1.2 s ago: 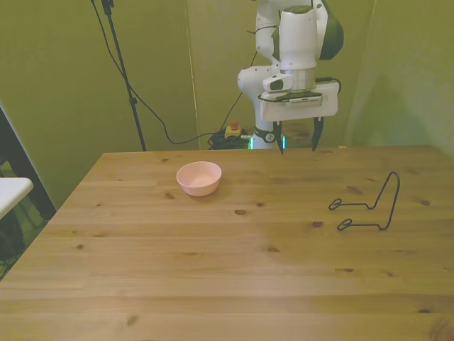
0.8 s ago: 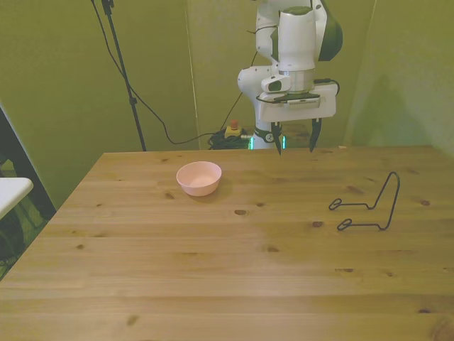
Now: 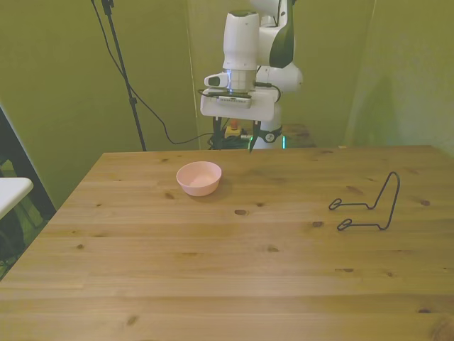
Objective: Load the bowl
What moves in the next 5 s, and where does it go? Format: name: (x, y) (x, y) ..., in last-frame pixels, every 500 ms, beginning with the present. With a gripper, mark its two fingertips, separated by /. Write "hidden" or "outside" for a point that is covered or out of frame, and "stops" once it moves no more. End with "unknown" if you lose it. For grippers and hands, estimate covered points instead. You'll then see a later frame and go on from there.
pink bowl: (199, 178) (199, 178) (199, 178) (199, 178) (201, 179) (231, 165) (269, 148) (289, 156) (337, 165) (352, 171) (363, 183)
gripper: (221, 147)/(248, 150) (210, 161)/(237, 165) (205, 179)/(232, 184) (209, 180)/(232, 185) (216, 183)/(228, 185) (224, 182)/(226, 182) (272, 149)/(272, 149) (312, 143)/(312, 143) (353, 149)/(353, 149) (365, 150)/(365, 150) (376, 163)/(376, 163)

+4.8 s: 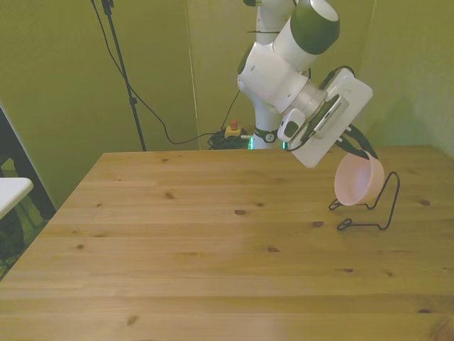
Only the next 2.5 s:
pink bowl: (360, 178) (369, 189) (370, 193) (368, 197) stops
gripper: (371, 158)/(371, 158) (381, 169)/(381, 169) (381, 173)/(381, 173) (381, 178)/(381, 178) (384, 181)/(385, 179) (369, 164)/(380, 151)

